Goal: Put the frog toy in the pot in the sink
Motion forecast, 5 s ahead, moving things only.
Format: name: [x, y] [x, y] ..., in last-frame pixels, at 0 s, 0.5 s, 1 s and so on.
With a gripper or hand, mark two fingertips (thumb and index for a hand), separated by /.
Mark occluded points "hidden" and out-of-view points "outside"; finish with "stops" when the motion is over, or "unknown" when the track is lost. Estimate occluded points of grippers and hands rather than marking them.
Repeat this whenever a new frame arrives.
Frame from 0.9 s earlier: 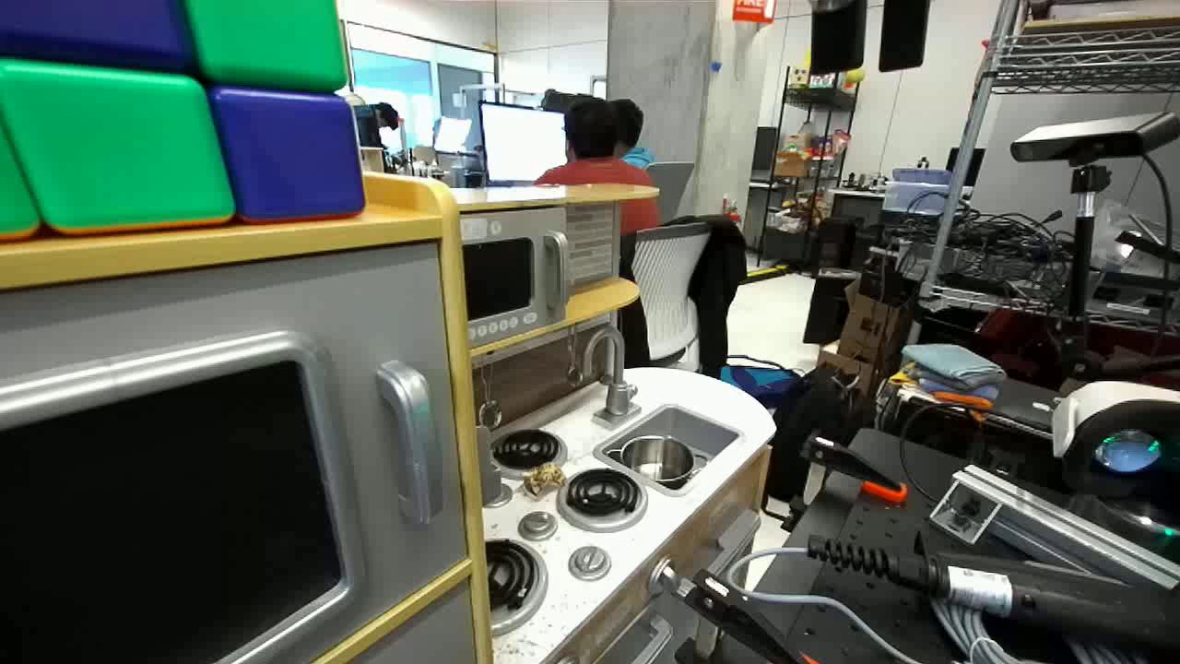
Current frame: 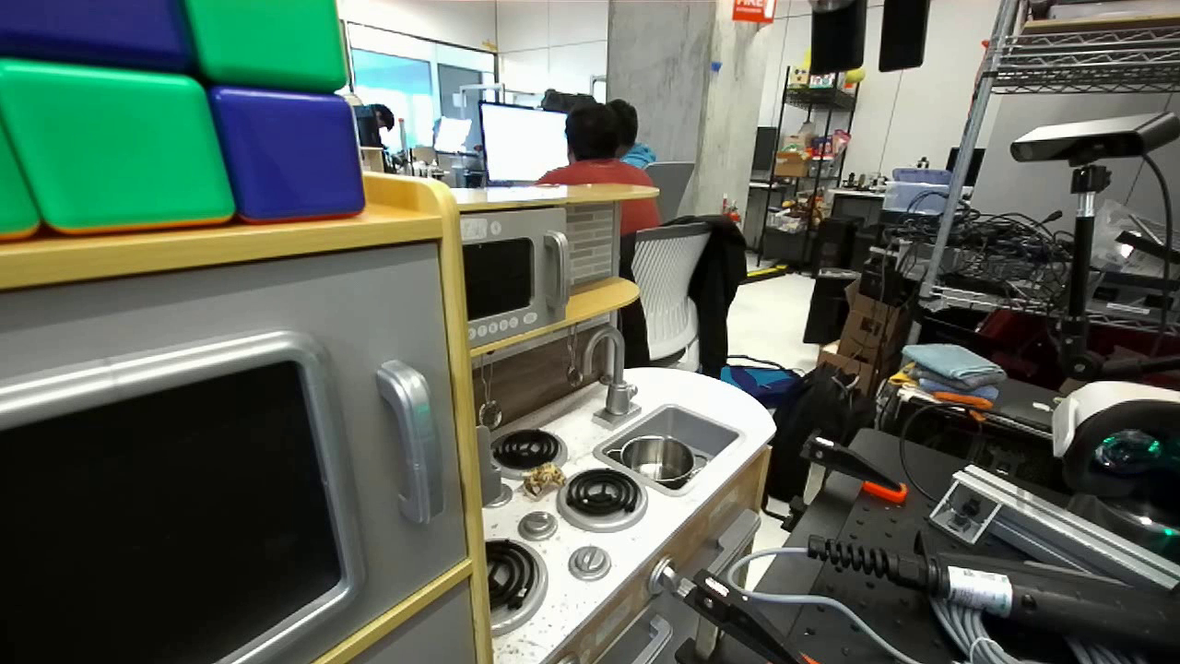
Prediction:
human hand: outside [1167, 299]/[1161, 326] [1108, 358]/[1101, 375] [1041, 404]/[1032, 433] [1016, 428]/[1014, 456] [1138, 312]/[1123, 338] [1139, 321]/[1124, 345] [1130, 339]/[1117, 360] [1136, 341]/[1121, 362] [1146, 342]/[1130, 363] [1153, 346]/[1139, 367]
gripper: [898, 67]/[838, 72] [897, 67]/[837, 72] [796, 147]/[716, 158] [717, 258]/[639, 277] [678, 299]/[606, 316] [673, 307]/[604, 325] [677, 312]/[611, 331] [628, 348]/[573, 362] [589, 391]/[533, 398] [588, 398]/[532, 404] [567, 433]/[511, 439]

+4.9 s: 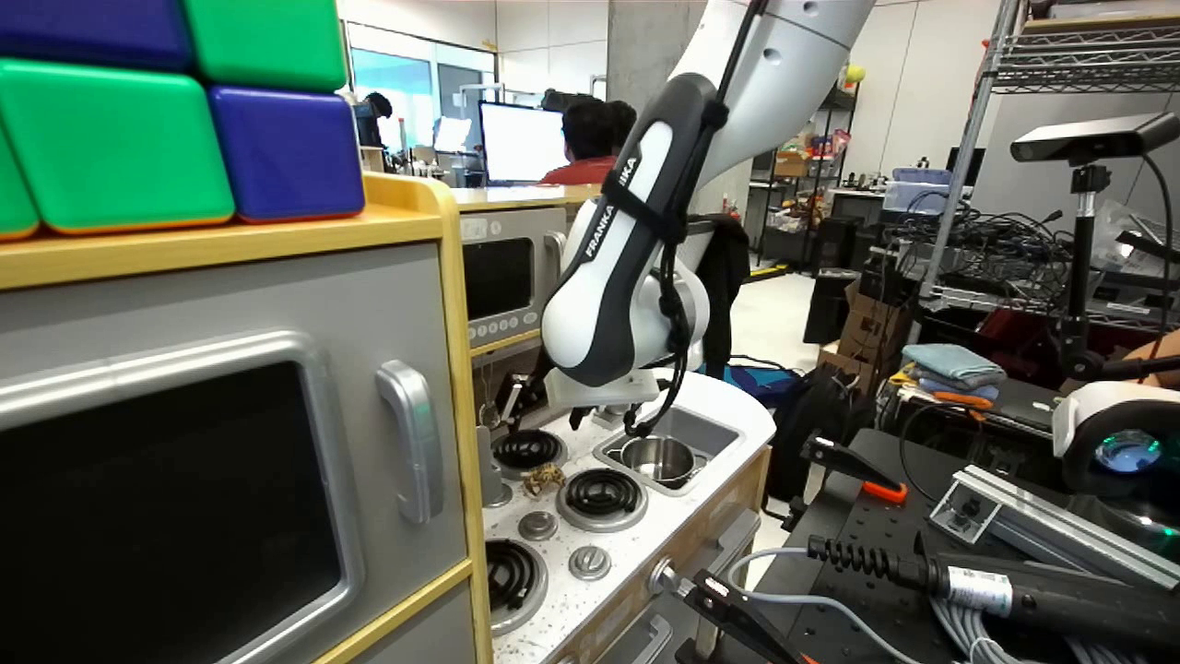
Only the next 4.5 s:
spotted frog toy: [542, 480] [542, 480] [542, 480] [542, 480] [543, 475] [557, 457] [609, 424] [647, 414] [664, 422] [653, 466]
human hand: [1152, 345]/[1138, 365] [1155, 350]/[1142, 371] [1163, 350]/[1151, 371] [1170, 350]/[1158, 371] [1172, 347]/[1161, 369] [1173, 343]/[1165, 365] outside outside outside outside
gripper: [572, 425]/[516, 431] [556, 452]/[500, 458] [567, 463]/[511, 471] [570, 473]/[524, 480] [553, 480]/[538, 482] [561, 459]/[555, 460] [622, 423]/[616, 423] [658, 415]/[652, 415] [682, 420]/[661, 421] [701, 383]/[650, 389]

